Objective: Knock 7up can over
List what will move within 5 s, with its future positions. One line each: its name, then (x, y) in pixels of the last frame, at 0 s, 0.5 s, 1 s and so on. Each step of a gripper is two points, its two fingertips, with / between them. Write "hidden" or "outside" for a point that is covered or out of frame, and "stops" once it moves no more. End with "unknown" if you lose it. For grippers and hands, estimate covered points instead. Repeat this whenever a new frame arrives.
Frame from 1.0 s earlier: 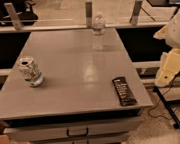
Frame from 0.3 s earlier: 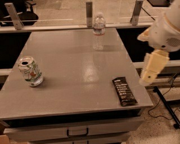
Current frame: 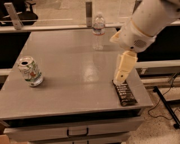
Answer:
white and green 7up can: (30, 71) (30, 71) (30, 71) (30, 71) (30, 71) (30, 71) (30, 71) (40, 61) (50, 51) (54, 46) (54, 51)
robot gripper: (117, 83)/(111, 40) (92, 82)/(85, 40) (91, 81)/(84, 39) (71, 82)/(66, 42) (52, 82)/(47, 46) (38, 84)/(36, 53) (27, 81)/(30, 62) (37, 70)/(40, 54) (47, 59)/(50, 45) (53, 54)/(54, 38) (54, 60)/(54, 45)

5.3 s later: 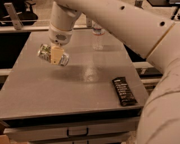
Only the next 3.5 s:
white and green 7up can: (53, 55) (51, 60) (48, 64) stops
robot gripper: (55, 64)/(54, 49) (55, 70)/(54, 48) (55, 76)/(54, 47) (59, 77)/(57, 43) (66, 76)/(65, 37) (79, 72)/(81, 28) (83, 71)/(86, 25) (103, 57)/(107, 8)

